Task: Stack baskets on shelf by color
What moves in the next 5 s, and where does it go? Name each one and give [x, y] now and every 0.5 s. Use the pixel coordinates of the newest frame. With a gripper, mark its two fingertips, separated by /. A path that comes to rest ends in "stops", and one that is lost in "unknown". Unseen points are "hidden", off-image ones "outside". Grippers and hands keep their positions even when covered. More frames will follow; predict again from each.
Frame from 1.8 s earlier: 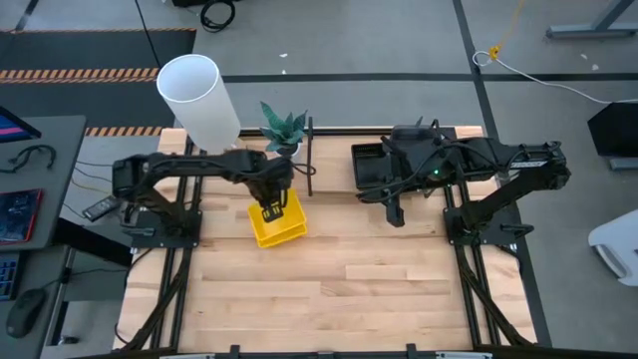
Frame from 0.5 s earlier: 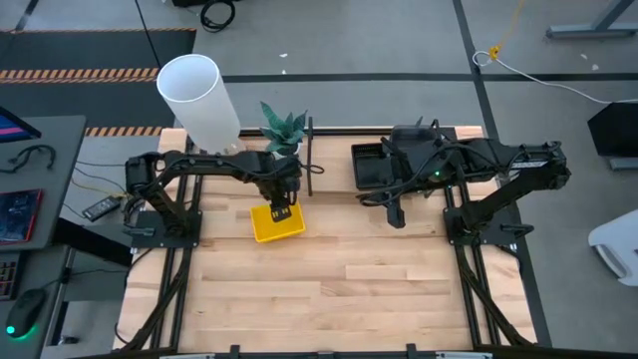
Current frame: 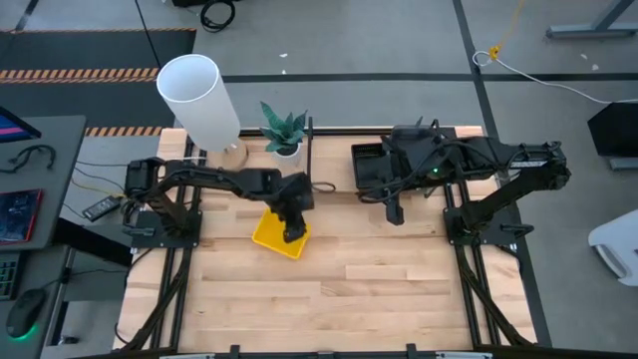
yellow plastic basket: [281, 232] [281, 232] [281, 232] [281, 232] [282, 232] [284, 231] [301, 228] [319, 224] [333, 200] [335, 184] [334, 171]
yellow plastic basket: [281, 233] [281, 233] [281, 233] [281, 233] [282, 233] [284, 232] [301, 229] [319, 225] [333, 201] [335, 185] [334, 172]
robot's left gripper: [304, 226]/[305, 231] [312, 233]/[315, 235] [299, 230]/[303, 232] [298, 234]/[307, 238] [295, 241]/[306, 245] [298, 251]/[300, 252] [305, 255]/[305, 255] [317, 248]/[317, 249] [326, 229]/[326, 230] [341, 193]/[341, 194] [338, 182]/[339, 182]
robot's right gripper: [356, 194]/[356, 182] [355, 185]/[355, 173] [356, 189]/[354, 176] [356, 190]/[354, 178] [349, 205]/[347, 193] [346, 207]/[343, 195] [349, 192]/[348, 180] [357, 172]/[357, 160] [356, 157]/[359, 149] [362, 141]/[365, 134] [357, 151]/[361, 144]

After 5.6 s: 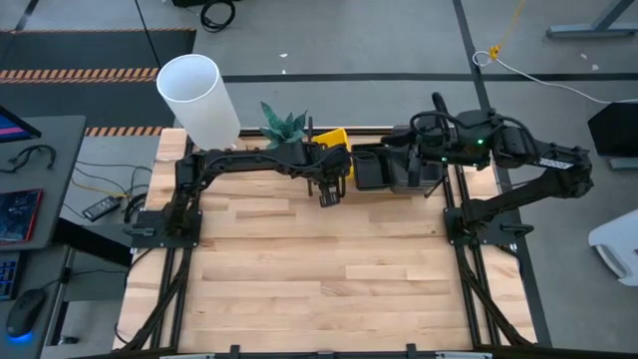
robot's left gripper: [334, 180]/[334, 180] [333, 184]/[334, 185] [331, 187]/[331, 188] [332, 187]/[332, 189] [331, 182]/[332, 189] [334, 175]/[337, 187] [337, 173]/[339, 183] [348, 171]/[349, 178] [349, 179]/[349, 180] [345, 186]/[345, 187] [338, 179]/[338, 179]
robot's right gripper: [376, 149]/[379, 140] [377, 152]/[380, 143] [384, 151]/[386, 141] [390, 149]/[392, 139] [390, 149]/[392, 139] [391, 149]/[393, 139] [397, 148]/[399, 138] [401, 163]/[401, 152] [399, 183]/[398, 174] [405, 190]/[401, 183] [416, 191]/[412, 185]

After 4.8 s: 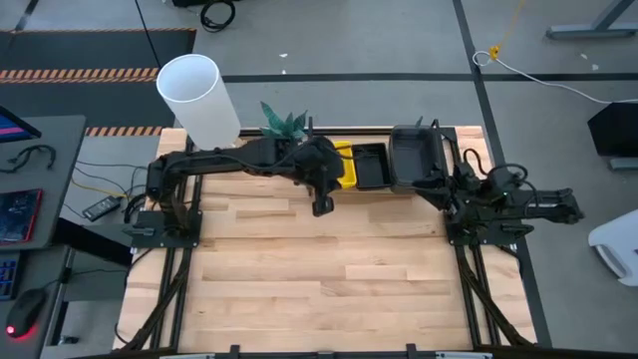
robot's left gripper: [340, 187]/[340, 188] [336, 169]/[336, 170] [355, 161]/[355, 162] [363, 140]/[363, 142] [301, 165]/[301, 167] [239, 189]/[238, 192] [222, 178]/[221, 182] [201, 206]/[199, 210] [207, 219]/[205, 223] [214, 229]/[212, 232] [229, 237]/[227, 240]

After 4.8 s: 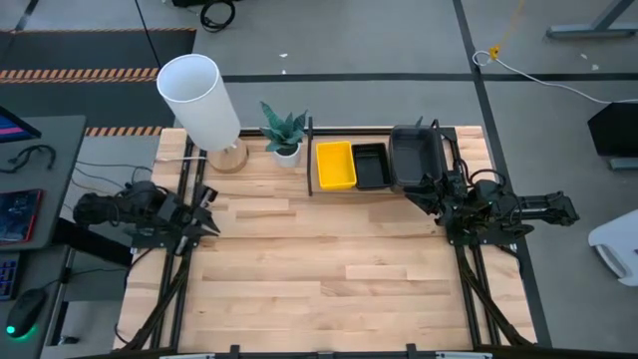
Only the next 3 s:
robot's left gripper: [219, 232]/[218, 235] [239, 242]/[237, 245] [241, 238]/[240, 240] stops

